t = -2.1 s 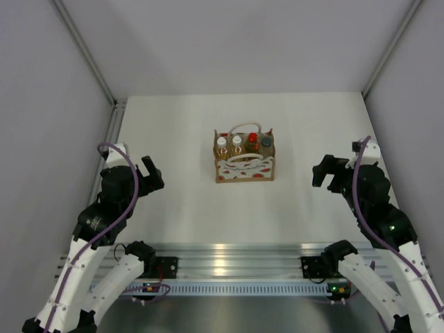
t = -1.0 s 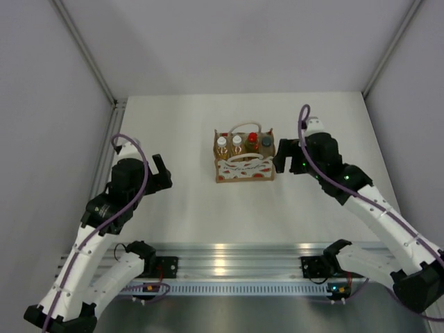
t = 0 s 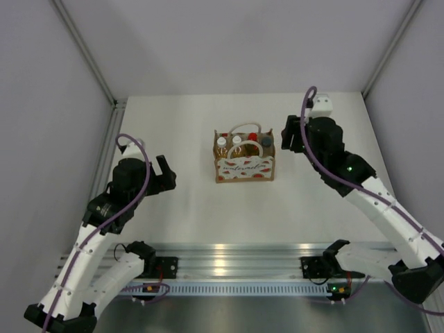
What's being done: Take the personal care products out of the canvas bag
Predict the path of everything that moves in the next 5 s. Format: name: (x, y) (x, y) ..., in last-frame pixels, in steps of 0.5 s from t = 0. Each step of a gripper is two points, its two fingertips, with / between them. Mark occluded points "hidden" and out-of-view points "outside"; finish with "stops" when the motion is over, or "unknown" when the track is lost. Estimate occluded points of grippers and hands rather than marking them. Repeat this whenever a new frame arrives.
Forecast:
robot's left gripper: (150, 180)/(175, 174) (162, 176)/(185, 170) (159, 177)/(182, 173) (158, 178)/(181, 174) (158, 179)/(181, 174) (170, 172)/(193, 165) (204, 160)/(225, 155) (212, 155)/(219, 153) (217, 157)/(217, 157) stops
robot's right gripper: (283, 132)/(299, 131) (268, 137)/(279, 136) (263, 136)/(272, 135) (261, 138)/(269, 137) (260, 138)/(271, 138) (261, 139)/(270, 139) (261, 139)/(270, 139) (261, 140)/(271, 140) (260, 141)/(271, 142) (260, 142)/(271, 142) (260, 148)/(273, 148)

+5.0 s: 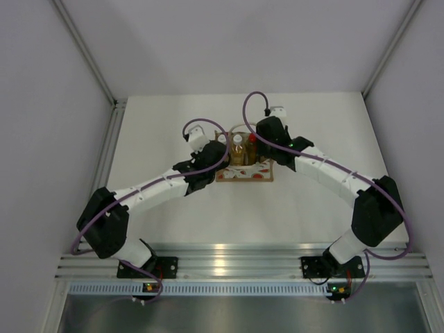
clear bottle with dark cap: (265, 152) (265, 152) (265, 152) (267, 152) (268, 150) (271, 147) (286, 142) (307, 140) (310, 154) (306, 151) (306, 151)
robot's right gripper: (260, 149)/(273, 148) (260, 148)/(272, 147) (262, 149)/(273, 148) (264, 149)/(274, 148) (264, 147)/(275, 145) (267, 137)/(279, 135) (275, 125)/(288, 125) (308, 120)/(320, 120) (306, 141)/(317, 141) (304, 141)/(315, 141) (301, 140)/(318, 140)

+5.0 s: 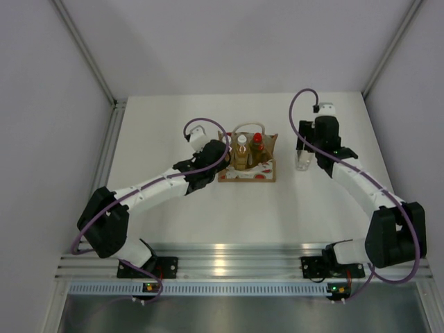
robot's right gripper: (300, 139)/(318, 139) (276, 129)/(291, 128) (253, 137)/(266, 136) (251, 138)/(262, 137) (251, 136)/(261, 135) (251, 139)/(263, 138) (251, 139)/(262, 138) (252, 139)/(262, 138) (255, 136)/(261, 135) (256, 136)/(262, 135) (259, 132)/(265, 132)

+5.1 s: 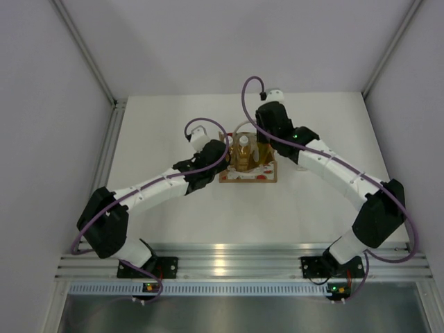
yellow bottle with red cap: (262, 146) (267, 143) (272, 140) (285, 138) (315, 147) (334, 162) (328, 157) (325, 151) stops
robot's right gripper: (260, 130)/(266, 130) (264, 122)/(270, 121) (271, 114)/(278, 113) (285, 110)/(292, 109) (317, 119)/(324, 120) (342, 140)/(349, 141) (333, 138)/(339, 139) (327, 129)/(333, 129) (323, 113)/(343, 115) (263, 125)/(279, 123) (249, 138)/(263, 136)

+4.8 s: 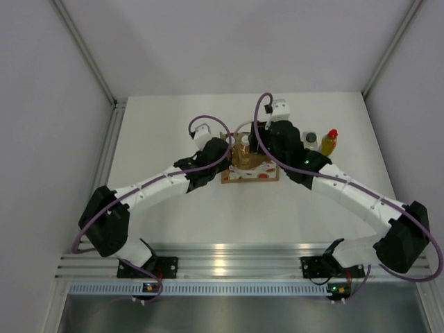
amber bottle with white cap: (245, 153) (245, 153) (245, 153) (245, 153) (245, 153) (249, 152) (255, 150) (263, 147) (274, 142) (296, 147) (319, 173)
robot's right gripper: (249, 137)/(264, 135) (246, 142)/(261, 140) (241, 138)/(253, 135) (241, 136)/(246, 136) (241, 136)/(247, 135) (245, 138)/(251, 136) (251, 132)/(257, 131) (257, 124)/(264, 122) (270, 115)/(277, 113) (300, 119)/(307, 118) (325, 148)/(332, 149)

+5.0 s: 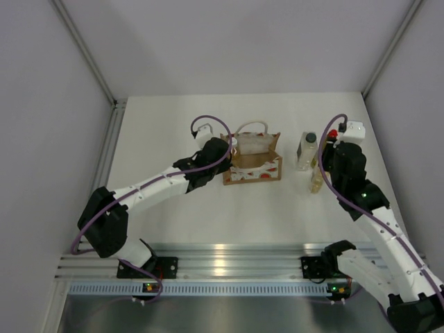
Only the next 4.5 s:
amber bottle with white cap: (321, 175) (335, 176) (338, 174) stops
robot's right gripper: (326, 149)/(333, 150) (348, 150)/(355, 153) (347, 153)/(353, 156) (330, 133)/(351, 142) (245, 143)/(262, 139) (226, 138)/(242, 133) (225, 140)/(235, 137) (227, 140)/(232, 138) (228, 143)/(233, 141) (233, 141)/(239, 139)

